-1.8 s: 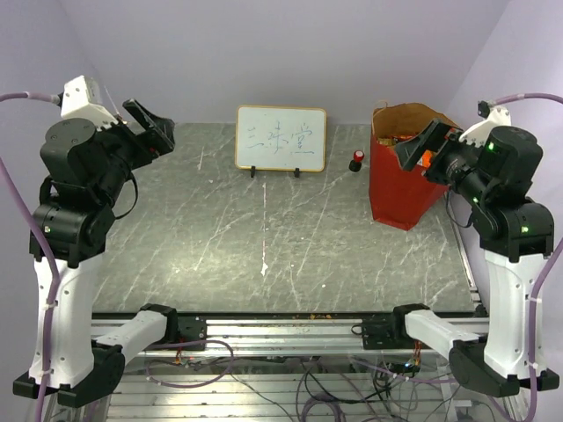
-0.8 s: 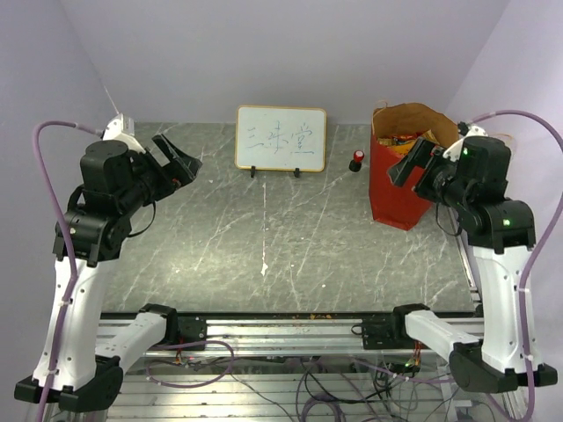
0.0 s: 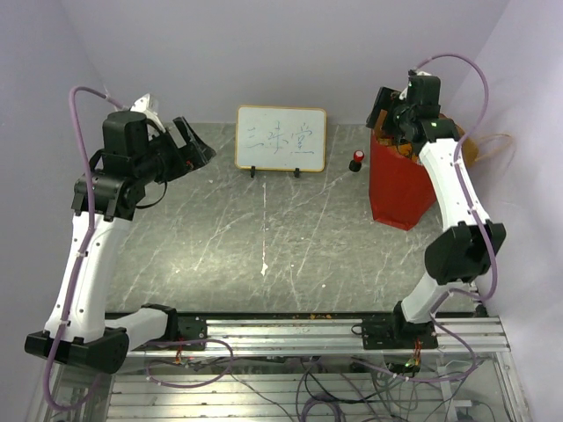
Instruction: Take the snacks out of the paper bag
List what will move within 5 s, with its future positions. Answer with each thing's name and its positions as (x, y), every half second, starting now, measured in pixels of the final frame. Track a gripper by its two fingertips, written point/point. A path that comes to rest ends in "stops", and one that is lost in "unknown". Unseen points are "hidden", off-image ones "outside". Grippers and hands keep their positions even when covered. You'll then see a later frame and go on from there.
red paper bag: (415, 165) (416, 167) (418, 169) (419, 171) (411, 178) (389, 194) (340, 223) (333, 225) stops
tan and teal chip bag: hidden hidden hidden hidden hidden (398, 158) hidden (338, 205) stops
orange Kettle chip bag: (413, 154) (413, 156) (412, 158) (412, 161) (402, 167) (379, 187) (326, 221) (318, 224) (322, 219) stops
robot's left gripper: (187, 164)/(213, 152) (183, 157)/(211, 147) (186, 157)/(213, 146) (195, 160)/(220, 148) (205, 170)/(227, 157) (205, 174)/(226, 161) (216, 185)/(235, 169) (265, 221)/(284, 211) (286, 240)/(311, 233) (295, 231)/(317, 226) (305, 213)/(312, 210)
robot's right gripper: (369, 120)/(397, 129) (365, 114)/(385, 119) (380, 123)/(380, 123) (396, 142)/(397, 142) (404, 168)/(405, 168) (365, 185)/(366, 185) (293, 227)/(294, 227) (297, 203)/(314, 195) (358, 203)/(388, 200) (370, 204)/(399, 206) (366, 205)/(396, 207)

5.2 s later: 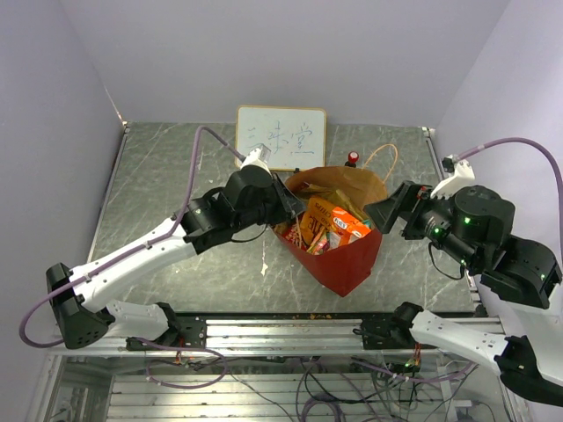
red paper bag: (333, 225) (326, 224) (319, 223) (312, 222) (269, 211) (221, 199) (231, 204) (251, 217) stops
tan and teal chip bag: (338, 205) (336, 205) (334, 206) (332, 207) (294, 202) (250, 198) (256, 199) (275, 204) stops
orange Kettle chip bag: (321, 219) (317, 218) (313, 216) (309, 215) (271, 205) (227, 195) (241, 198) (259, 208) stops
robot's left gripper: (305, 206)/(305, 206) (280, 198)/(280, 198) (264, 195)/(264, 195) (250, 188)/(250, 188) (212, 165)/(212, 165) (180, 128)/(180, 128) (235, 140)/(235, 140) (255, 160)/(255, 160) (251, 161)/(251, 161) (249, 159)/(249, 159) (245, 154)/(245, 154)
robot's right gripper: (365, 205)/(395, 207) (356, 190)/(391, 193) (390, 161)/(429, 167) (377, 174)/(385, 175) (331, 178)/(332, 178) (257, 200)/(258, 199) (271, 227)/(272, 227) (295, 235)/(298, 234) (298, 199)/(311, 196) (282, 200)/(293, 197) (278, 202)/(286, 200)

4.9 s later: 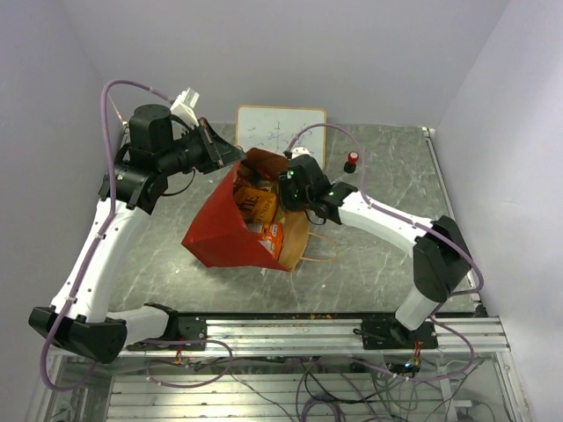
red paper bag: (249, 215) (247, 216) (244, 215) (241, 213) (238, 212) (238, 212) (238, 212) (238, 212) (238, 212) (229, 211) (225, 211)
tan and teal chip bag: (276, 202) (274, 199) (269, 188) (264, 177) (259, 163) (290, 150) (373, 171) (401, 225) (371, 252) (365, 256) (370, 254)
orange Kettle chip bag: (256, 207) (259, 209) (260, 208) (262, 207) (263, 207) (266, 204) (268, 203) (269, 203) (269, 203) (253, 196) (245, 193)
robot's left gripper: (245, 154)/(245, 154) (245, 153)/(245, 153) (232, 148)/(232, 148) (215, 142)/(215, 142) (209, 143)/(209, 143) (207, 144)/(207, 144) (206, 146)/(206, 146) (206, 145)/(206, 145) (204, 145)/(204, 145) (189, 146)/(189, 146) (190, 145)/(190, 145)
robot's right gripper: (279, 200)/(287, 199) (276, 204)/(277, 204) (273, 192)/(274, 192) (262, 161)/(263, 161) (262, 134)/(262, 134) (299, 110)/(300, 110) (409, 121)/(410, 121) (435, 194)/(436, 194) (332, 213)/(333, 213) (354, 204)/(355, 204) (364, 198)/(365, 198)

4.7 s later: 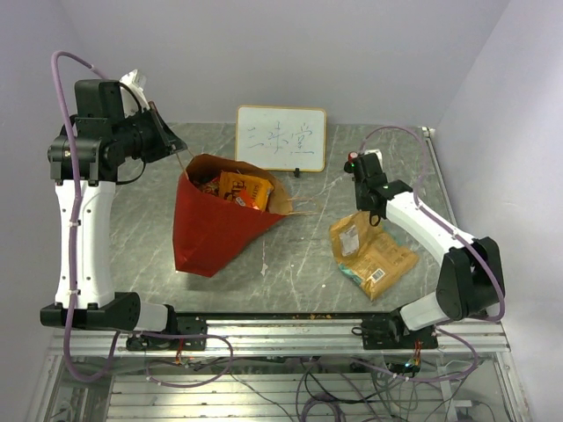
red paper bag: (224, 211) (226, 211) (227, 210) (229, 211) (231, 222) (234, 227) (234, 227) (233, 227) (232, 227) (231, 225) (230, 222)
tan and teal chip bag: (372, 255) (368, 253) (365, 251) stops
orange Kettle chip bag: (245, 193) (246, 193) (247, 193) (249, 194) (260, 211) (263, 218) (263, 218) (264, 219) (264, 220) (263, 218) (264, 214)
robot's left gripper: (187, 145)/(187, 145) (192, 145)/(192, 145) (197, 148)/(197, 148) (200, 145)/(200, 145) (218, 161)/(218, 161) (216, 170)/(216, 170) (217, 153)/(217, 153) (220, 151)/(220, 151) (222, 152)/(222, 152) (222, 150)/(222, 150) (220, 144)/(220, 144)
robot's right gripper: (368, 203)/(369, 203) (339, 189)/(352, 188) (300, 201)/(318, 199) (302, 214)/(302, 214) (290, 258)/(293, 257) (296, 232)/(313, 222) (263, 214)/(281, 201) (254, 211)/(273, 197) (254, 211)/(271, 199) (259, 206)/(261, 205) (256, 199)/(257, 199)

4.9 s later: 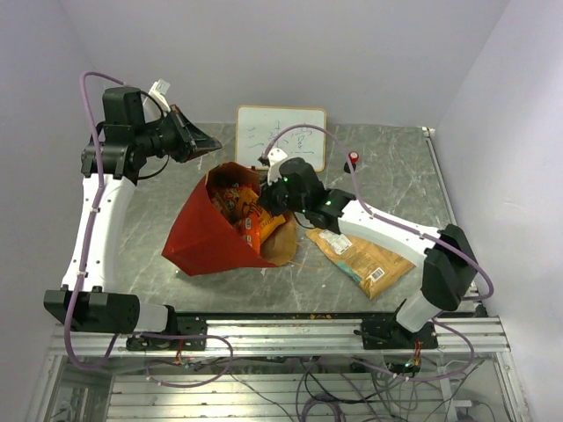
orange Kettle chip bag: (260, 216) (290, 196) (322, 178) (352, 211) (363, 239) (363, 256) (360, 258) (346, 251) (334, 244) stops
robot's right gripper: (257, 202)/(258, 202) (260, 169)/(260, 169) (331, 154)/(332, 154) (379, 200)/(379, 199) (388, 228)/(388, 227) (384, 237)/(384, 237) (368, 211)/(368, 211) (338, 202)/(347, 191) (350, 219)/(373, 225) (354, 259)/(375, 275) (349, 266)/(360, 278)

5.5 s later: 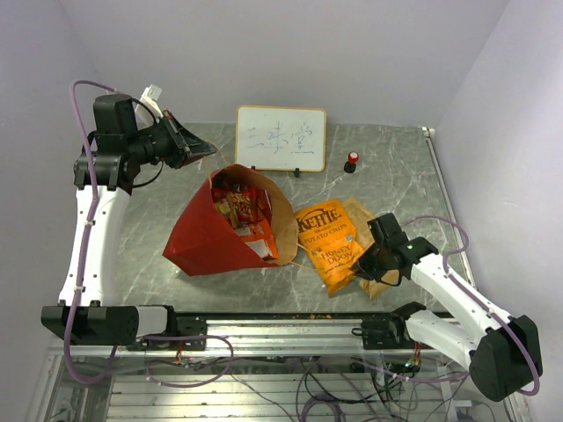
red paper bag: (231, 223) (231, 223) (231, 223) (231, 223) (232, 224) (232, 224) (232, 226) (230, 232) (230, 240) stops
orange Kettle chip bag: (331, 244) (338, 240) (346, 241) (355, 240) (357, 242) stops
robot's left gripper: (215, 148)/(215, 148) (216, 148)/(216, 148) (216, 148)/(216, 148) (216, 148)/(216, 148) (216, 150)/(216, 150) (216, 167)/(216, 167) (214, 191)/(214, 191) (211, 198)/(211, 198) (216, 191)/(216, 191) (215, 202)/(215, 202) (216, 201)/(216, 201)
robot's right gripper: (354, 269)/(356, 272) (364, 254)/(365, 256) (381, 259)/(382, 259) (388, 260)/(391, 262) (385, 261)/(391, 264) (368, 220)/(384, 225) (281, 237)/(294, 227) (240, 262)/(248, 245) (216, 277)/(223, 257) (253, 272)/(257, 249) (244, 292)/(240, 258)

